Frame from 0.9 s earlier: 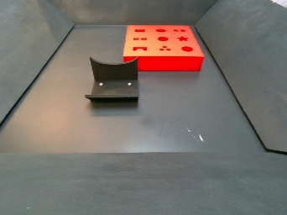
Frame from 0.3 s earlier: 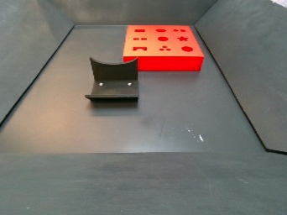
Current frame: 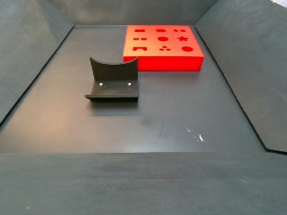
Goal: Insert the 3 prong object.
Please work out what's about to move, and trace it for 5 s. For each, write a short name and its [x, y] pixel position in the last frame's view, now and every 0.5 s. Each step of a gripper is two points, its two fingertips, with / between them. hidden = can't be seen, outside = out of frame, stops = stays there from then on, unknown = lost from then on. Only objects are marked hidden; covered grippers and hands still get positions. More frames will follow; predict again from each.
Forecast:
brown three-prong peg: hidden [150, 0] [146, 1] [145, 5] [145, 9] [146, 11] [149, 11] [153, 15] [157, 19] [157, 26] [162, 18]
robot gripper: outside outside outside outside outside outside outside outside [155, 12]/[158, 15] [154, 20]/[161, 23] [158, 13]/[169, 15]

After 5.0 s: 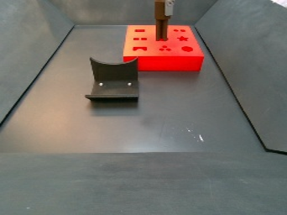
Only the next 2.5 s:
brown three-prong peg: [162, 18] [161, 25] [163, 23] [165, 25] [165, 31] [164, 40]
robot gripper: [158, 13]/[169, 15] [156, 21]/[168, 22] [158, 19]/[170, 21] [161, 21]/[173, 22] [160, 26]/[173, 28] [159, 37]/[171, 39]

